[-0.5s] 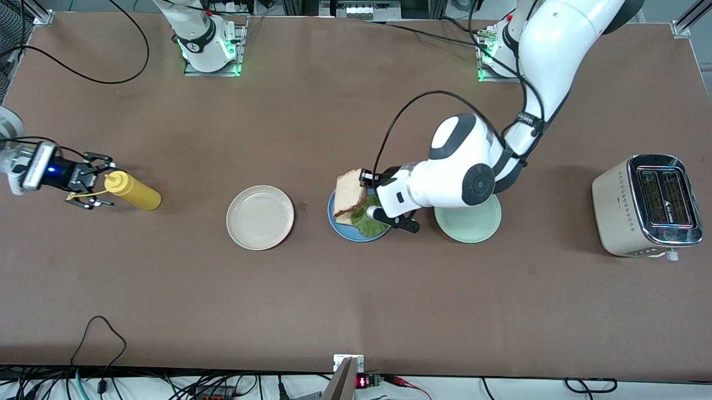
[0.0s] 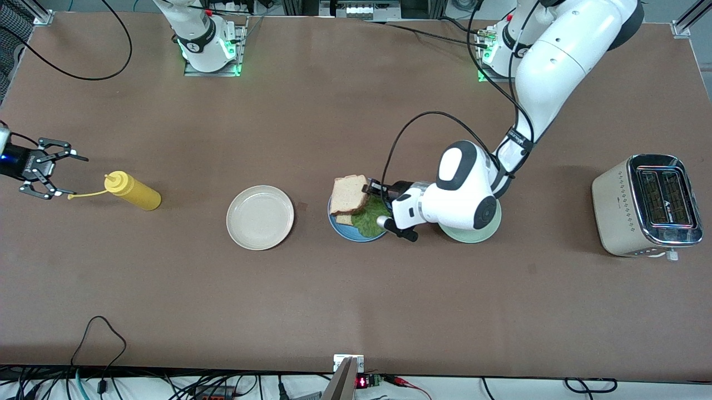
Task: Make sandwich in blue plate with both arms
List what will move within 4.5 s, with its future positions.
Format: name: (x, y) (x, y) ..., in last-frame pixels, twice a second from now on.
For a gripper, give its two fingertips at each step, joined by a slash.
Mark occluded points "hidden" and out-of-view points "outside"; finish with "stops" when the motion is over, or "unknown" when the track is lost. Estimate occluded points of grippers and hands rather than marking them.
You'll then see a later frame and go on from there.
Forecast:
robot's left gripper: (365, 189)/(366, 189) (374, 195)/(377, 197) (384, 197)/(400, 209) (450, 188)/(475, 208) (527, 168)/(565, 188) (564, 154)/(611, 166) (583, 138)/(629, 146) stops
robot's right gripper: (76, 193)/(87, 162) (28, 199)/(44, 167) (6, 209)/(24, 174) (24, 218)/(51, 183) (49, 202)/(84, 183) (41, 171)/(81, 168) outside/(42, 147) (19, 141)/(64, 143) (26, 132)/(69, 134) (28, 126)/(70, 130)

